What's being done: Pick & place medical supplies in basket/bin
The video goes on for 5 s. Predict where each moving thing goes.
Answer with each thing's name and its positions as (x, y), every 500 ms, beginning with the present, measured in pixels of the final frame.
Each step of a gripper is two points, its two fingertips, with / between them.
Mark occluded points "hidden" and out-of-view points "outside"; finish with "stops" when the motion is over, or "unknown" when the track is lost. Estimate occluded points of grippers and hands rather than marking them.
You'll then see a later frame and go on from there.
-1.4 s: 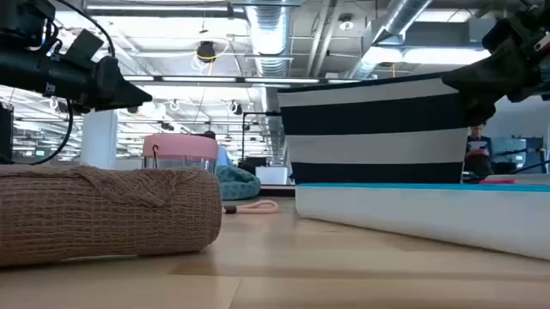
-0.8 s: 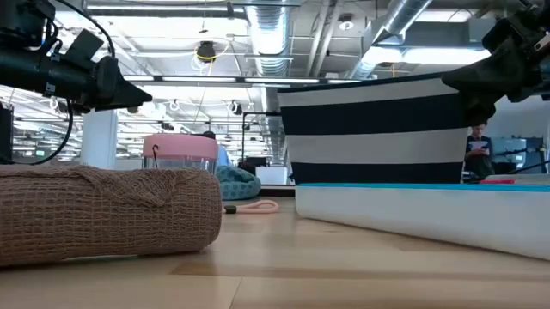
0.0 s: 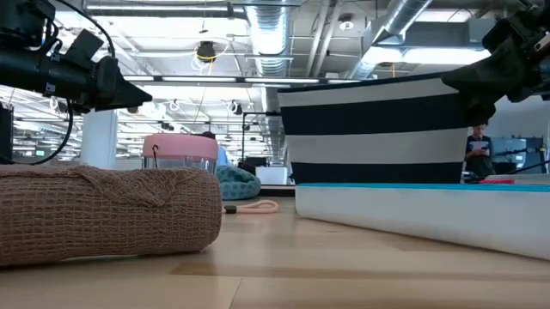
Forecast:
robot's left gripper: (143, 103)/(151, 100) (143, 103)/(151, 100) (143, 103)/(151, 100) (143, 103)/(151, 100) (143, 102)/(151, 99) (153, 102)/(154, 87) (153, 104)/(151, 86) (151, 108)/(155, 93) (152, 108)/(155, 90) (153, 104)/(153, 87) (156, 63)/(150, 45)
robot's right gripper: (442, 81)/(442, 81) (442, 81)/(442, 81) (442, 81)/(442, 81) (442, 81)/(442, 81) (442, 81)/(442, 81) (442, 81)/(442, 81) (442, 81)/(442, 81) (427, 40)/(427, 40) (438, 9)/(438, 9) outside outside

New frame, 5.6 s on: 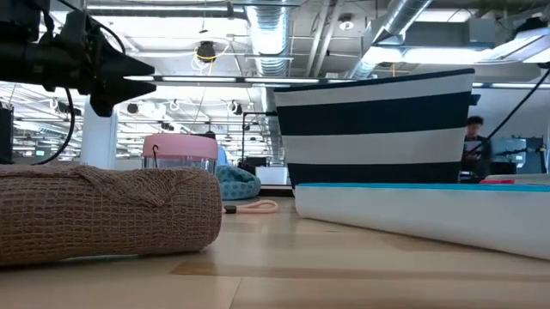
clear container with pink lid and strap: (180, 171) (180, 171) (180, 171) (180, 171) (180, 171) (180, 171) (180, 171) (187, 170) (206, 166) (303, 106) (400, 27)
white box with blue rim: (428, 215) (428, 215) (428, 215) (428, 215) (428, 215) (428, 215) (429, 215) (433, 215) (439, 215) stops
robot's left gripper: (156, 87)/(155, 72) (155, 89)/(156, 75) (154, 97)/(155, 83) (153, 105)/(154, 90) stops
robot's right gripper: outside (284, 65)/(284, 65) (241, 182)/(242, 169) (231, 216)/(235, 205) (241, 224)/(241, 223) (259, 229)/(261, 220) (276, 232)/(276, 230) (275, 163)/(275, 163) (317, 56)/(317, 56) outside outside

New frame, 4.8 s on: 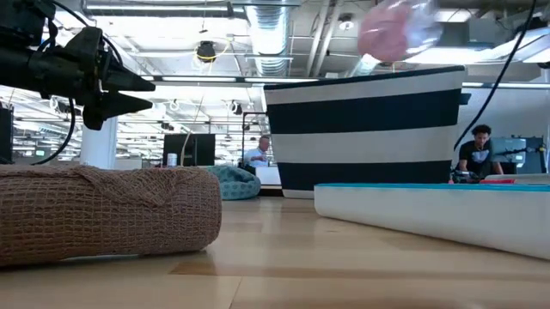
robot's left gripper: (152, 104)/(155, 89) (151, 105)/(155, 91) (151, 106)/(155, 92) (152, 106)/(155, 92) (148, 72)/(135, 47) outside (159, 81)/(151, 53) (102, 194)/(99, 190) (111, 196)/(109, 186) (92, 229)/(83, 231) (206, 146)/(206, 145)
robot's right gripper: outside outside (367, 66)/(369, 65) (359, 77)/(361, 73) outside outside outside outside outside outside outside

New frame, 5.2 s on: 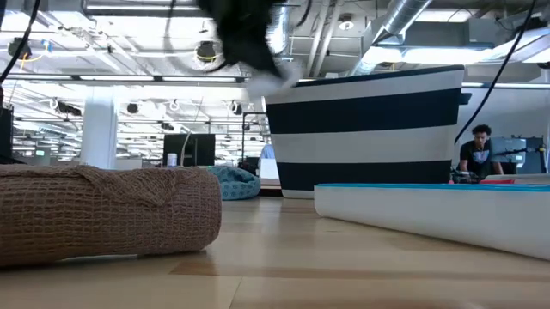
robot's left gripper: (283, 82)/(284, 81) (311, 49)/(313, 48) (311, 95)/(315, 93) (314, 51)/(321, 47) outside outside outside outside outside outside (142, 101)/(143, 98)
robot's right gripper: outside outside outside outside outside outside outside outside outside outside/(402, 3) (393, 2)/(395, 6)

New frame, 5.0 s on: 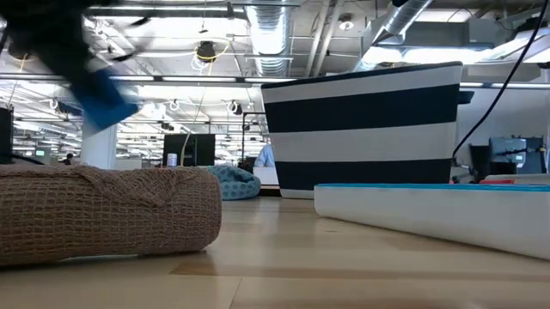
blue tape roll: (103, 100) (246, 43) (290, 60) hidden hidden hidden hidden hidden hidden hidden hidden
brown bandage roll: (103, 215) (103, 215) (103, 215) (103, 215) (103, 215) (103, 215) (103, 215) (103, 215) (103, 215) (102, 215) (200, 108)
robot's left gripper: (120, 112)/(119, 108) (293, 19)/(299, 12) (308, 70)/(313, 67) (314, 86)/(324, 84) (314, 20)/(323, 12) outside outside (83, 41)/outside (94, 133)/(35, 93) (78, 282)/outside (187, 146)/(184, 139)
robot's right gripper: (394, 2)/(395, 5) (413, 6)/(414, 9) (430, 17)/(431, 18) (435, 20)/(436, 22) (450, 24)/(451, 27) outside outside outside outside outside outside

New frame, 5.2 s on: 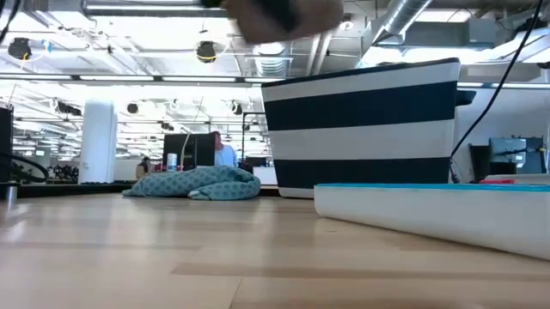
robot's left gripper: (282, 39)/(288, 34) (329, 21)/(334, 17) (322, 103)/(328, 100) (327, 100)/(335, 96) (334, 47)/(343, 38) (355, 33)/(363, 19) outside outside stops

